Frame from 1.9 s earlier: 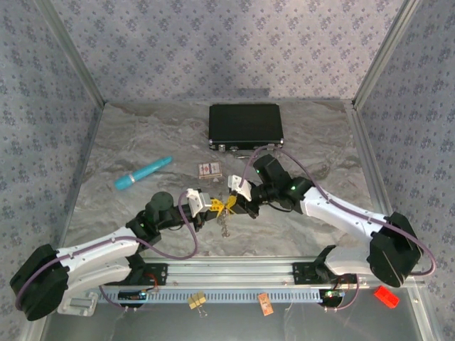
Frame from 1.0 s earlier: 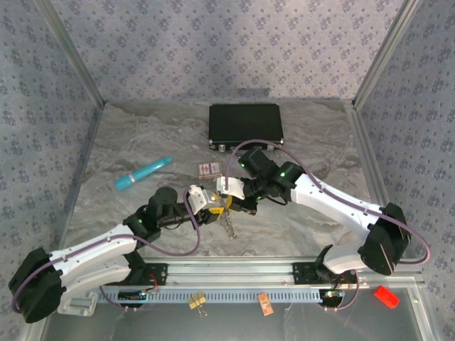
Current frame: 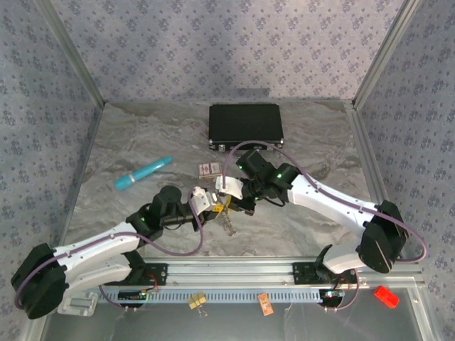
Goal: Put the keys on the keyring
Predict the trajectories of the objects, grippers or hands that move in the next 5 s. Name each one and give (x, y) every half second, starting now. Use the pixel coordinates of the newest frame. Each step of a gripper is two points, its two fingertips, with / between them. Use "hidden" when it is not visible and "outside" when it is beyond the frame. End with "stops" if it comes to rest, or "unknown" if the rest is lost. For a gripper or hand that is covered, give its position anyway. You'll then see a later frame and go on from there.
large metal keyring disc: (224, 215) (223, 215) (222, 215) (220, 215) (221, 214) (211, 208) (198, 201) (186, 195) (211, 206) (228, 213) (231, 213)
key with black tag: hidden hidden (227, 206) (226, 205) (226, 206) hidden hidden hidden hidden (207, 190) (209, 190)
robot's left gripper: (222, 208)/(222, 208) (221, 206)/(221, 206) (221, 207)/(221, 207) (221, 206)/(221, 206) (220, 206)/(220, 206) (219, 203)/(220, 205) (195, 180)/(212, 199) (132, 172)/(161, 171) (144, 173)/(172, 173) (143, 172)/(171, 171) (129, 171)/(157, 169)
robot's right gripper: (228, 205)/(228, 205) (230, 206)/(232, 200) (231, 217)/(233, 208) (222, 215)/(225, 206) (224, 206)/(224, 206) (228, 201)/(229, 201) (222, 190)/(223, 190) (190, 185)/(190, 185) (239, 203)/(240, 202) (270, 217)/(271, 210) (287, 174)/(296, 169)

